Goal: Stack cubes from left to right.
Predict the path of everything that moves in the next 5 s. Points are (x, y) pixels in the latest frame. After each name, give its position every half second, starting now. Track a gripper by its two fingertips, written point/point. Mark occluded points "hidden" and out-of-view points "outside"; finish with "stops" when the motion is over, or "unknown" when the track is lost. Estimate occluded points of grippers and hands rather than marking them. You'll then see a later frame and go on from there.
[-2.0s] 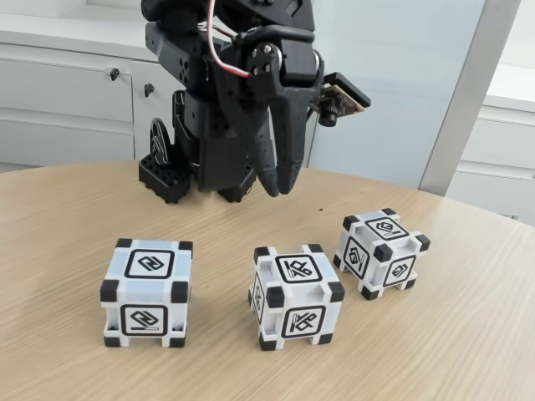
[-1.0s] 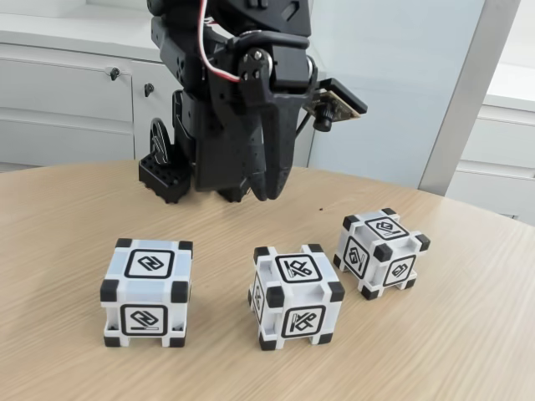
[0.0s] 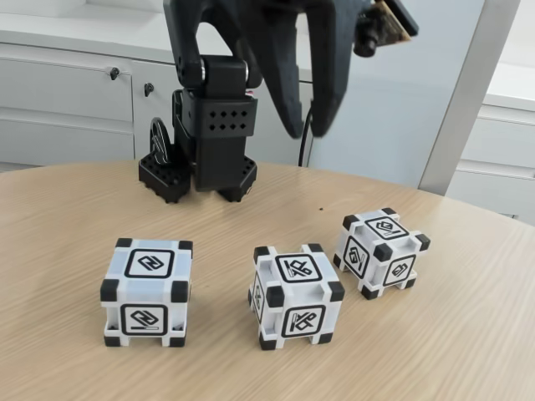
black robot gripper: (297, 137)/(318, 135) (338, 175)/(358, 184) (380, 214)/(399, 233) (380, 210)/(394, 222) (375, 208)/(402, 222) (365, 207)/(431, 240) (359, 204)/(431, 246) (349, 198)/(421, 246) (335, 198)/(405, 251) (333, 212)/(404, 271) (347, 230)/(431, 288)

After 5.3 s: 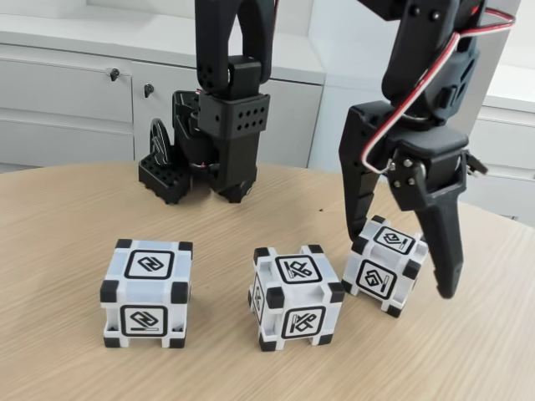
white cube with looped diamond symbol: (386, 266) (387, 264) (381, 262) (372, 257) (397, 224) (404, 189) (323, 184) (226, 187) (189, 188) (180, 197) (178, 198)
black robot gripper: (355, 241)/(447, 297) (366, 233)/(454, 273) (354, 238)/(430, 277) (351, 235)/(412, 274) (369, 200)/(440, 231) (370, 165)/(457, 187) (309, 164)/(363, 191) (236, 171)/(247, 206) (206, 173)/(208, 208) (201, 181)/(198, 222) (199, 182)/(197, 224)

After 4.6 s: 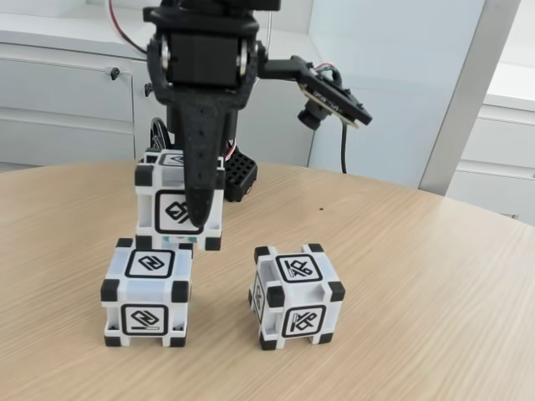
white cube with looped diamond symbol: (180, 200) (178, 198) (168, 206) (142, 199) (143, 209) (144, 218) (144, 222) (147, 235) stops
black robot gripper: (201, 183)/(198, 226) (199, 182)/(196, 224) (188, 187)/(185, 237) (163, 184)/(154, 228) (164, 190)/(157, 241) (165, 197)/(159, 253) (164, 200)/(158, 258) (165, 200)/(152, 273) (225, 200)/(264, 271) (275, 202)/(345, 273) (277, 214)/(325, 304)

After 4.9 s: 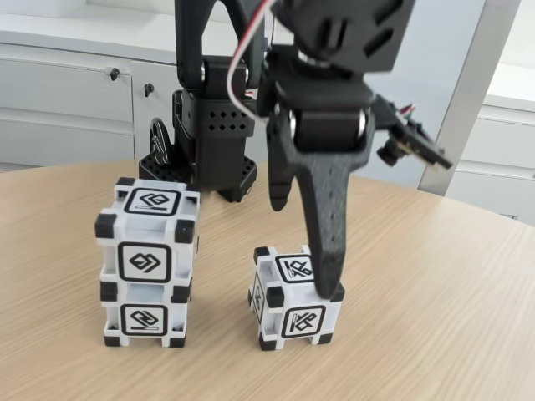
white cube with crossed knot symbol: (296, 296) (296, 296) (296, 296) (296, 296) (296, 296) (296, 296) (296, 296) (295, 295) (293, 293) (303, 277) (341, 189)
black robot gripper: (278, 210)/(326, 297) (276, 232)/(320, 331) (284, 256)/(326, 358) (288, 264)/(321, 360) (287, 262)/(321, 355) (284, 258)/(323, 348) (282, 260)/(319, 343) (279, 280)/(299, 341) (279, 279)/(294, 331) (285, 259)/(311, 309) (300, 170)/(359, 196)

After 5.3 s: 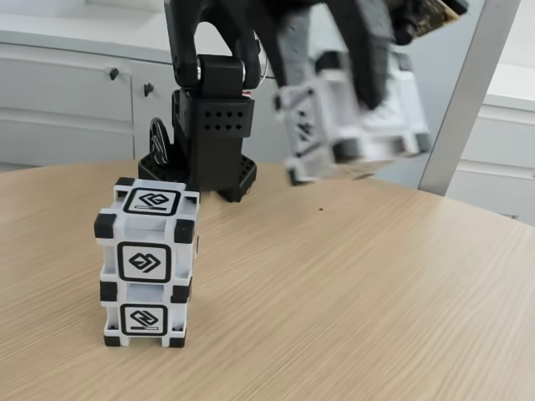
white cube with crossed knot symbol: (351, 117) (213, 120) (154, 112) (153, 114) (173, 120) (166, 92) (159, 116) (156, 132) (152, 138) (140, 147) (136, 160)
black robot gripper: (301, 109)/(372, 109) (205, 105)/(200, 119) (156, 98)/(137, 110) (155, 102)/(137, 115) (172, 110)/(161, 126) (165, 84)/(153, 94) (160, 107)/(145, 125) (157, 121)/(142, 142) (155, 125)/(137, 148) (149, 129)/(120, 153) (150, 124)/(97, 129)

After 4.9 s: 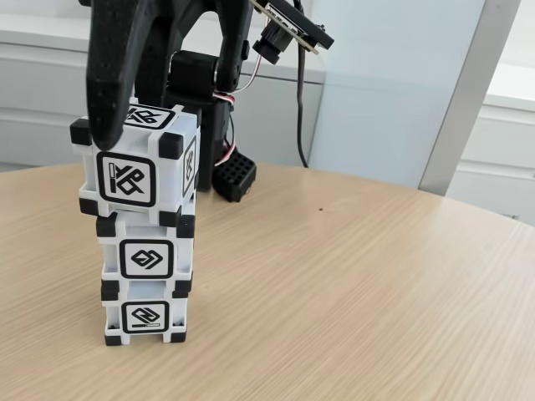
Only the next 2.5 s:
black robot gripper: (149, 129)/(104, 150) (153, 104)/(67, 45) (201, 99)/(152, 60) (249, 94)/(238, 74) (275, 122)/(286, 115) (269, 183)/(278, 180)

